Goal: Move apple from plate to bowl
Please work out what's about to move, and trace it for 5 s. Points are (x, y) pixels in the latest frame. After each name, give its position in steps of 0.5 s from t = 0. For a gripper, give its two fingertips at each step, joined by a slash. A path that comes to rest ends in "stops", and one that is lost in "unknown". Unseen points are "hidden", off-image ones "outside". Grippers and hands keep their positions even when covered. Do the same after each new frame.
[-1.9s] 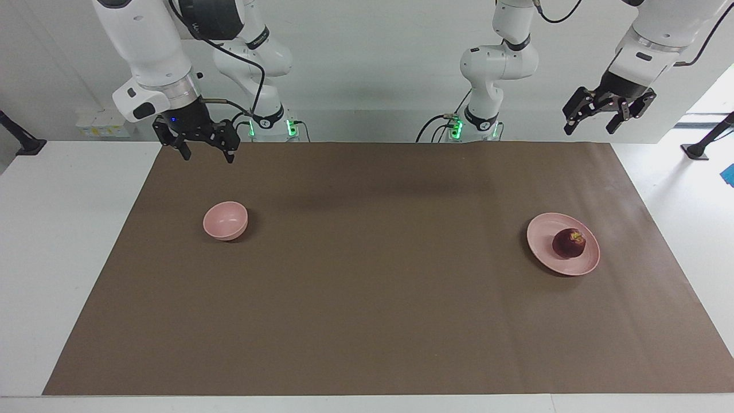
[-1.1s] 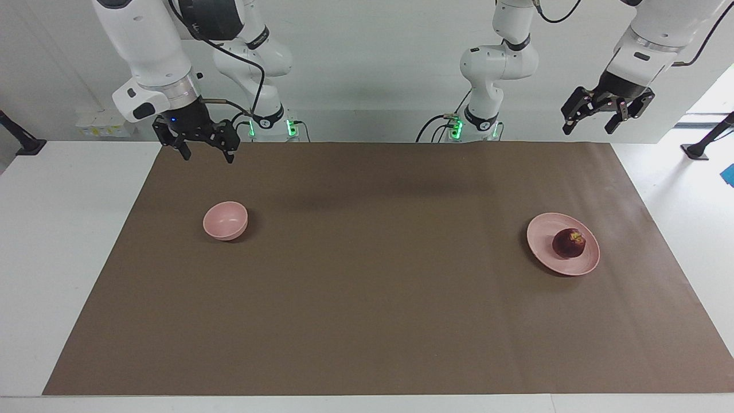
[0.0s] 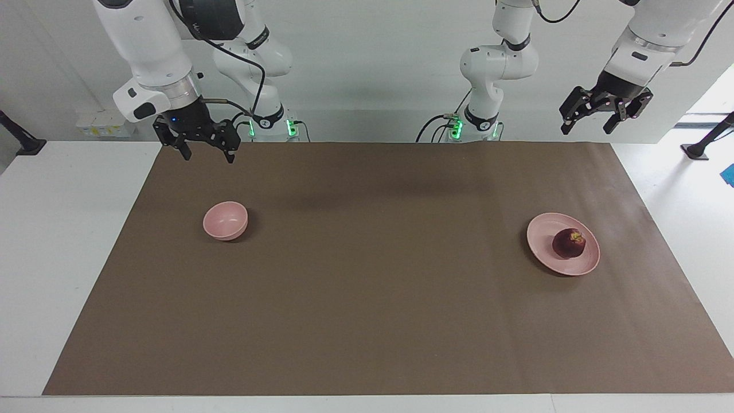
robot's left gripper: (567, 131)/(606, 130) (567, 131)/(606, 130) (566, 131)/(606, 130) (580, 152)/(618, 149) (594, 191)/(629, 188) (580, 226)/(611, 223) (567, 240)/(596, 236) (559, 245)/(587, 240) (558, 249)/(586, 244) (554, 243)/(575, 239) (559, 240)/(581, 237)
robot's right gripper: (190, 157)/(230, 160) (197, 157)/(236, 159) (211, 157)/(247, 159) (219, 157)/(254, 159) (228, 156)/(263, 158) (250, 153)/(287, 155) (270, 151)/(308, 150) (293, 144)/(330, 146) (297, 143)/(334, 146) (297, 143)/(333, 147) (305, 142)/(340, 146)

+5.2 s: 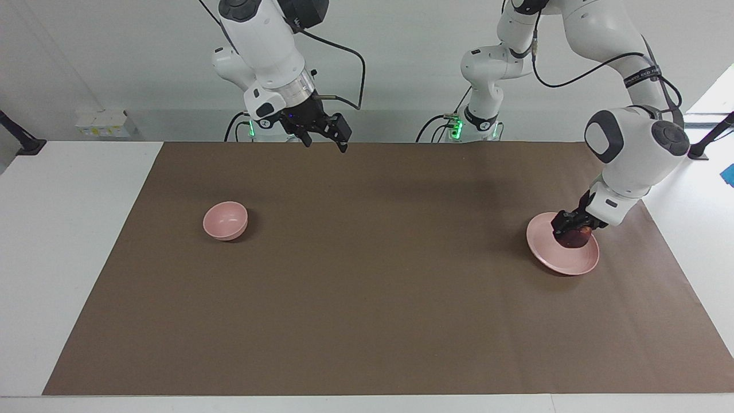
red apple: (572, 234) (559, 210) (533, 192) (500, 181) (467, 171) (442, 166) (431, 167) (428, 164) (428, 164) (426, 164) (405, 167)
robot's left gripper: (557, 237)/(580, 234) (551, 205)/(571, 205) (518, 193)/(533, 197) (490, 168)/(502, 178) (452, 156)/(466, 169) (426, 158)/(441, 172) (416, 160)/(432, 174) (409, 157)/(425, 171) (410, 157)/(426, 172) (410, 152)/(430, 171) (429, 144)/(451, 162)
robot's right gripper: (311, 143)/(343, 148) (344, 136)/(368, 148) (380, 134)/(393, 154) (390, 140)/(391, 167) (404, 155)/(400, 185) (418, 153)/(415, 184) (420, 155)/(419, 184) (422, 154)/(422, 183) (424, 157)/(425, 179) (423, 157)/(425, 179) (399, 163)/(401, 186)

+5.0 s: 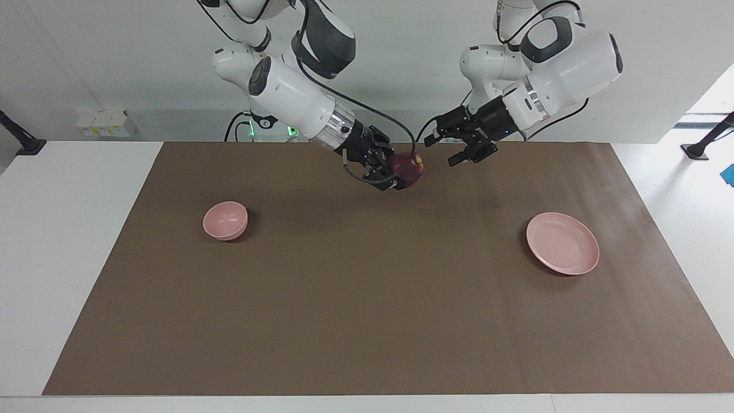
red apple: (405, 168) (364, 174) (308, 176) (267, 182) (234, 195) (226, 210) (223, 218) stops
robot's left gripper: (429, 144)/(451, 162) (488, 151)/(519, 157) (546, 156)/(583, 156) (563, 140)/(604, 140) (566, 138)/(608, 137) stops
robot's right gripper: (399, 163)/(401, 186) (358, 170)/(364, 189) (298, 173)/(314, 188) (253, 181)/(278, 192) (222, 195)/(248, 204) (218, 209)/(240, 219) (211, 216)/(231, 225) (199, 208)/(227, 220) (184, 187)/(218, 196) (173, 149)/(210, 157) (171, 135)/(209, 143)

